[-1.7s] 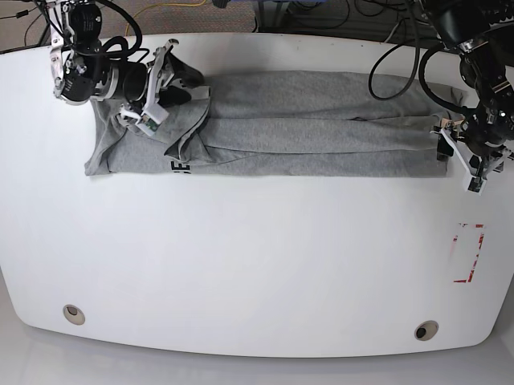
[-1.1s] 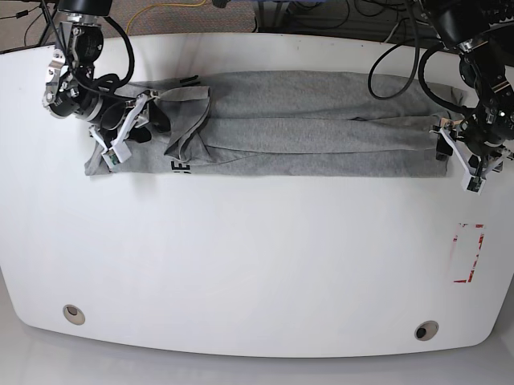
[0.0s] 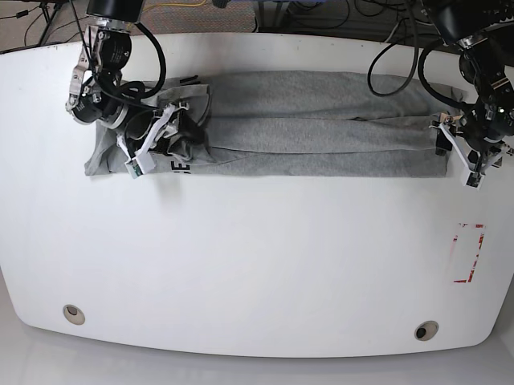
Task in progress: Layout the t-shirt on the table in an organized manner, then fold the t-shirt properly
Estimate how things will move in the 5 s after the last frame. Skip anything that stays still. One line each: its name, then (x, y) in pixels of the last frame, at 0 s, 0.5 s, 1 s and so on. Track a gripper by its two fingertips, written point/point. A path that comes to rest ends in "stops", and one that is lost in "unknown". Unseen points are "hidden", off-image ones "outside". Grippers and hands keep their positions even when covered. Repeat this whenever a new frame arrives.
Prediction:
robot's left gripper: (466, 166)/(440, 157) (466, 166)/(440, 157) (466, 166)/(440, 157) (466, 165)/(440, 157) (467, 166)/(440, 157) (467, 166)/(440, 158) (468, 166)/(441, 158) (467, 166)/(441, 158) (471, 168)/(444, 159) (504, 159)/(472, 157) (476, 139)/(451, 141)
robot's right gripper: (200, 143)/(178, 152) (204, 142)/(200, 144) (246, 119)/(236, 127) (245, 124)/(227, 139) (210, 108)/(208, 110) (216, 103)/(214, 104) (145, 119)/(143, 120) (132, 118)/(130, 119) (122, 130)/(119, 132) (153, 141)/(150, 143) (167, 137)/(164, 139)

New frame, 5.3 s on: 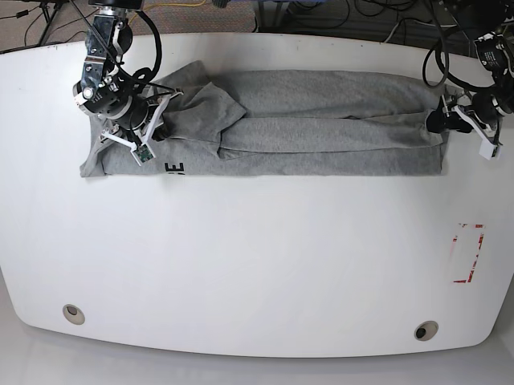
grey t-shirt: (266, 125) (266, 125) (262, 125) (265, 137) (247, 136) (230, 136) (222, 136) stops
robot's left gripper: (457, 134)/(433, 134) (438, 135)/(426, 134) (426, 136)/(423, 135) (436, 162)/(432, 160) (390, 180)/(386, 178) (321, 169)/(317, 166) (286, 161)/(282, 158) (271, 147)/(266, 143) (264, 167)/(248, 151) (320, 178)/(304, 165) (333, 152)/(330, 150)

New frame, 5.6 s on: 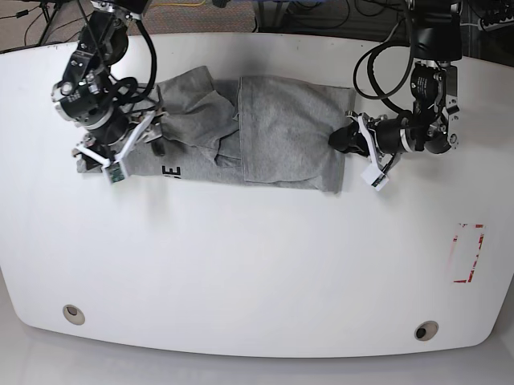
grey t-shirt: (223, 132) (229, 134) (231, 134) (235, 134) (232, 135) (218, 147) (213, 154) (211, 158) stops
robot's left gripper: (337, 147)/(335, 146) (346, 150)/(344, 148) (347, 150)/(344, 148) (347, 150)/(345, 148) (344, 150)/(342, 149) (303, 157)/(301, 156) (272, 156)/(269, 155) (265, 158)/(263, 158) (265, 158)/(262, 158) (266, 160)/(264, 159) (286, 163)/(279, 159)
robot's right gripper: (155, 157)/(120, 169) (98, 153)/(63, 147) (120, 140)/(95, 131) (155, 138)/(138, 136) (136, 138)/(132, 139) (163, 152)/(158, 154) (188, 168)/(183, 172) (204, 166)/(197, 171) (237, 158)/(210, 177) (252, 154)/(219, 178) (209, 166)/(175, 186)

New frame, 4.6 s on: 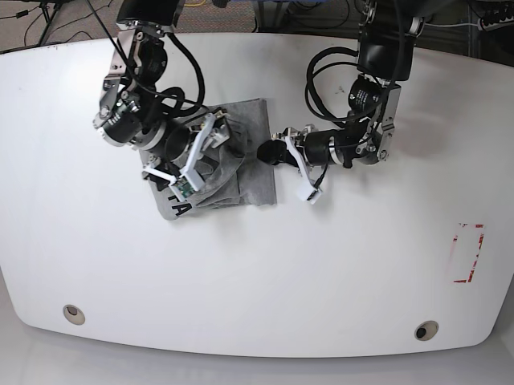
robot's left gripper: (268, 160)/(266, 159) (296, 166)/(289, 162) (338, 178)/(330, 174) (373, 176)/(365, 173) (376, 181)/(369, 177) (375, 177)/(368, 173) (376, 177)/(369, 173) (379, 177)/(371, 173) (383, 168)/(375, 164) (382, 162)/(374, 158) (343, 160)/(336, 153)
robot's right gripper: (240, 158)/(207, 180) (209, 169)/(175, 188) (239, 174)/(207, 191) (298, 172)/(268, 197) (228, 162)/(196, 185) (256, 113)/(235, 130) (283, 144)/(261, 163) (285, 176)/(255, 205) (283, 171)/(275, 182) (277, 180)/(271, 186) (228, 224)/(214, 235)

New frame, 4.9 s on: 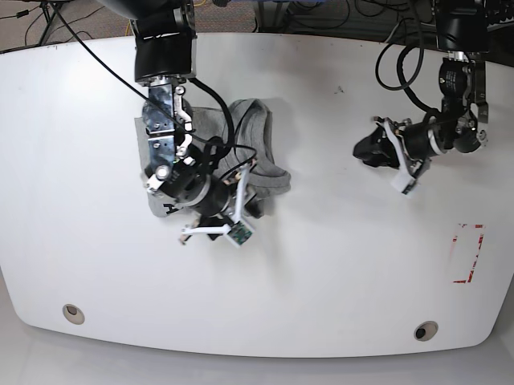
grey t-shirt: (210, 158) (210, 158) (211, 158) (216, 158) (233, 157) (260, 167) (271, 176) (275, 172) (283, 166) stops
robot's left gripper: (361, 165)/(353, 158) (261, 153)/(256, 141) (220, 142)/(215, 130) (238, 144)/(233, 133) (286, 175)/(280, 164) (313, 211)/(307, 200) (286, 193)/(279, 182) (286, 152)/(279, 142) (310, 150)/(302, 141) (295, 187)/(286, 177) (260, 197)/(249, 190)
robot's right gripper: (250, 219)/(237, 231) (174, 214)/(165, 220) (177, 198)/(170, 202) (175, 182)/(168, 186) (193, 148)/(186, 152) (195, 153)/(187, 158) (197, 164)/(189, 169) (226, 160)/(218, 164) (230, 152)/(223, 156) (208, 172)/(200, 177) (168, 178)/(159, 183)

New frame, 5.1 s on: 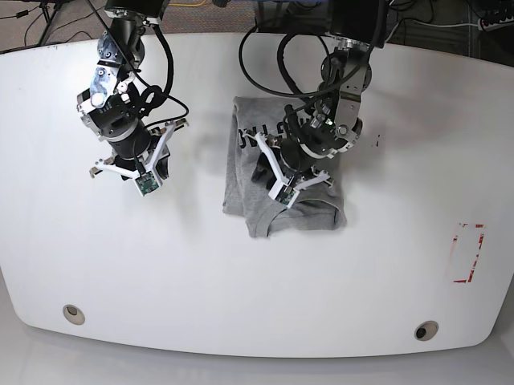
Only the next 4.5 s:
grey t-shirt: (284, 165) (316, 151) (394, 137) (480, 123) (496, 123) (500, 127) stops
robot's left gripper: (266, 188)/(255, 181) (293, 159)/(283, 154) (402, 145)/(393, 140) (474, 127)/(465, 122) (491, 129)/(482, 125) (506, 163)/(497, 159) (462, 200)/(450, 195) (409, 155)/(396, 151) (374, 58)/(361, 53) outside
robot's right gripper: (164, 178)/(155, 182) (164, 178)/(156, 183) (171, 178)/(163, 182) (175, 174)/(167, 178) (176, 172)/(167, 176) (178, 168)/(169, 172) (186, 177)/(178, 181) (177, 128)/(168, 132) (173, 64)/(165, 68) outside/(173, 2)

